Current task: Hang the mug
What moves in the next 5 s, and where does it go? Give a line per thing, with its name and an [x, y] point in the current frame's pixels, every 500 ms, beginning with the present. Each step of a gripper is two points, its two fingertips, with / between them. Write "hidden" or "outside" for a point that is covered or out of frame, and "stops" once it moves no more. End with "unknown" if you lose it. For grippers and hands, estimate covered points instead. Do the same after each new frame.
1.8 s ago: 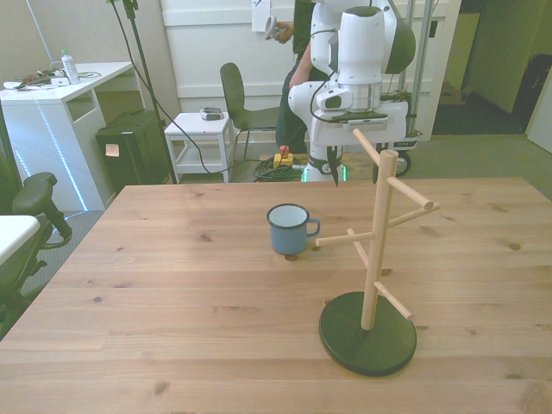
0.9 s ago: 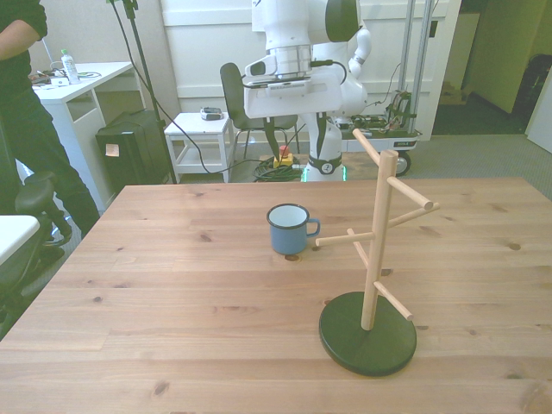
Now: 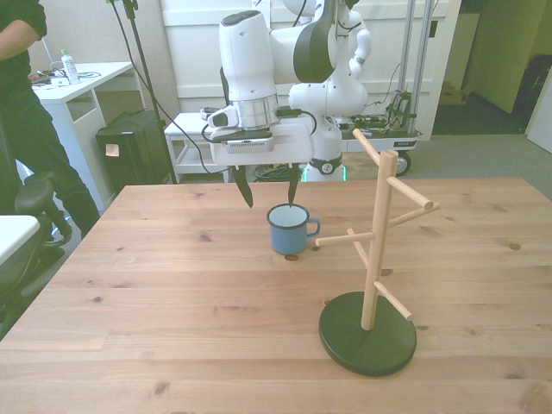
blue enamel mug: [291, 229] [292, 230] [293, 232] [293, 232] [295, 232] [300, 234] [288, 213] [279, 195] [287, 200] [304, 208] [316, 222]
robot gripper: [251, 208]/[291, 207] [253, 227]/[293, 226] [257, 240]/[297, 238] [265, 239]/[291, 238] [273, 239]/[284, 238] [276, 241]/[282, 239] [263, 218]/[268, 216] [254, 199]/[260, 198] [260, 204]/[266, 204] [275, 212]/[281, 211] [286, 227]/[293, 225]

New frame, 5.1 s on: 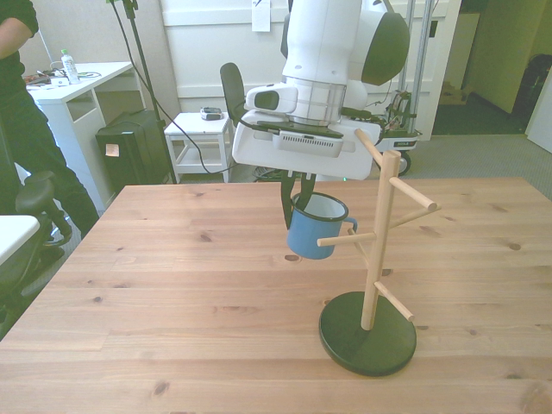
blue enamel mug: [318, 225] [330, 234] [326, 236] [325, 239] [327, 241] [333, 244] [337, 246] [340, 247] [339, 248] [337, 253] [338, 259]
robot gripper: [288, 230]/[295, 229] [299, 238]/[306, 236] [295, 240]/[302, 239] [293, 243]/[300, 242] [295, 245]/[302, 244] [301, 251]/[308, 249] [305, 255]/[312, 252] [309, 259]/[316, 257] [308, 262]/[315, 260] [307, 269]/[313, 267] [308, 274]/[314, 272]

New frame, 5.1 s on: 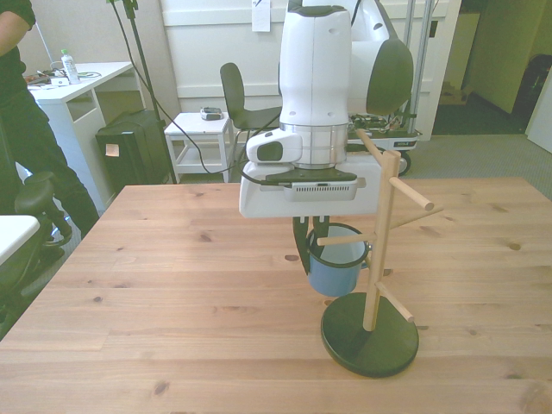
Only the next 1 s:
blue enamel mug: [338, 260] [336, 260] [358, 275]
robot gripper: [308, 275]/[315, 273] [301, 273]/[314, 272] [292, 267]/[320, 267]

